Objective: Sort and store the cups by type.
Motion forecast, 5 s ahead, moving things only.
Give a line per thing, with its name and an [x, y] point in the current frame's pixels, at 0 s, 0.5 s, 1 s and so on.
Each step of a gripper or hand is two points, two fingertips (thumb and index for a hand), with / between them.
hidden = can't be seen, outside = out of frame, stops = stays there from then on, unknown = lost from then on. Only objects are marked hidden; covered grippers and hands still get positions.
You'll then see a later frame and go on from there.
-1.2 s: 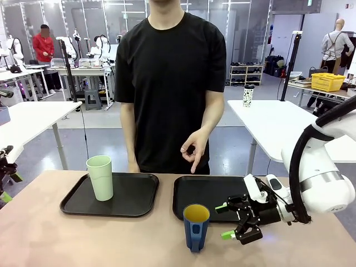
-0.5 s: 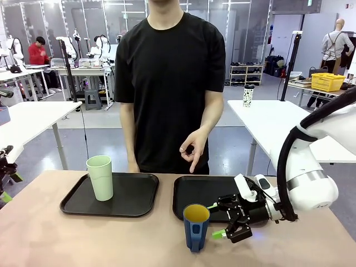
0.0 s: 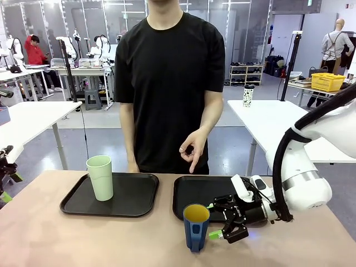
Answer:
blue mug with yellow interior: [196, 226] [196, 226] [196, 226] [196, 226] [196, 226] [195, 224] [195, 217] [196, 211] [198, 209] [206, 202] [215, 180]
hand on the right: [180, 151]/[191, 172] [180, 152]/[190, 173] [181, 153]/[192, 173] [181, 153]/[192, 174] [181, 153]/[192, 174] [185, 155]/[195, 174] [201, 169]/[207, 179] [208, 174]/[212, 180] stops
robot's right gripper: [203, 214]/[208, 236] [199, 216]/[205, 238] [194, 217]/[201, 239] [191, 218]/[197, 240] [188, 219]/[194, 239] [186, 223]/[188, 234] [186, 216]/[190, 233] [189, 203]/[193, 220] [191, 203]/[194, 220] [198, 198]/[201, 214] [208, 175]/[211, 188]

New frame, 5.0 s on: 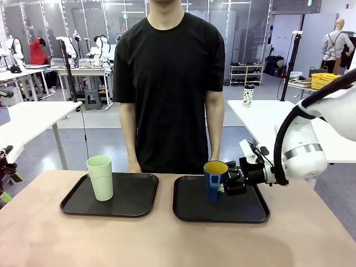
blue mug with yellow interior: [215, 180] [218, 172] [217, 178] [217, 185] [216, 187] stops
robot's right gripper: [208, 175]/[211, 188] [211, 168]/[213, 179] [211, 176]/[213, 186] [210, 181]/[212, 191] [210, 182]/[212, 193] [212, 183]/[214, 194] [214, 182]/[216, 194] [222, 184]/[224, 195] [236, 186]/[237, 198] [247, 184]/[246, 196] [247, 185]/[246, 196]

